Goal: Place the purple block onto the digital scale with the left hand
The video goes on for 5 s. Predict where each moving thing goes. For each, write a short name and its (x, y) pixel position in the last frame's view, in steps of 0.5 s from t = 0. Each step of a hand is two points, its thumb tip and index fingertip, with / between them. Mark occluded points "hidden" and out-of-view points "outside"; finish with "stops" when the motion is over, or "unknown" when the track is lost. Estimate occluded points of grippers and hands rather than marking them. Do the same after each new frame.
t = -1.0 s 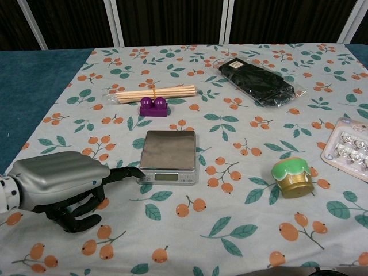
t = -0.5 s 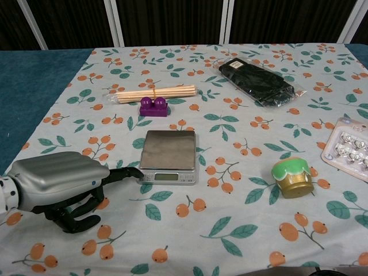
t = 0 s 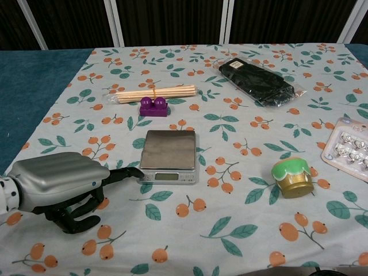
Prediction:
left robot hand: (99, 219)/(143, 176) (99, 218)/(143, 175) (101, 219)/(145, 177) (103, 219)/(147, 177) (100, 218)/(146, 159) (110, 144)/(138, 71) (125, 103)/(145, 45) (140, 103)/(160, 60) (155, 110)/(174, 78) (157, 117)/(177, 86) (158, 114)/(176, 87)

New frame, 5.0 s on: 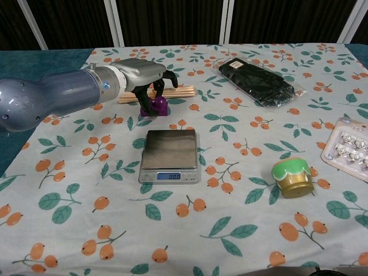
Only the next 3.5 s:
purple block: (154, 107) (159, 105) (165, 109) (167, 130) (169, 144) stops
left robot hand: (158, 114)/(176, 87) (166, 112)/(180, 84) (171, 115)/(190, 86) (169, 138)/(196, 106) (166, 147)/(201, 105) (161, 132)/(202, 76) (27, 89)/(49, 20) outside

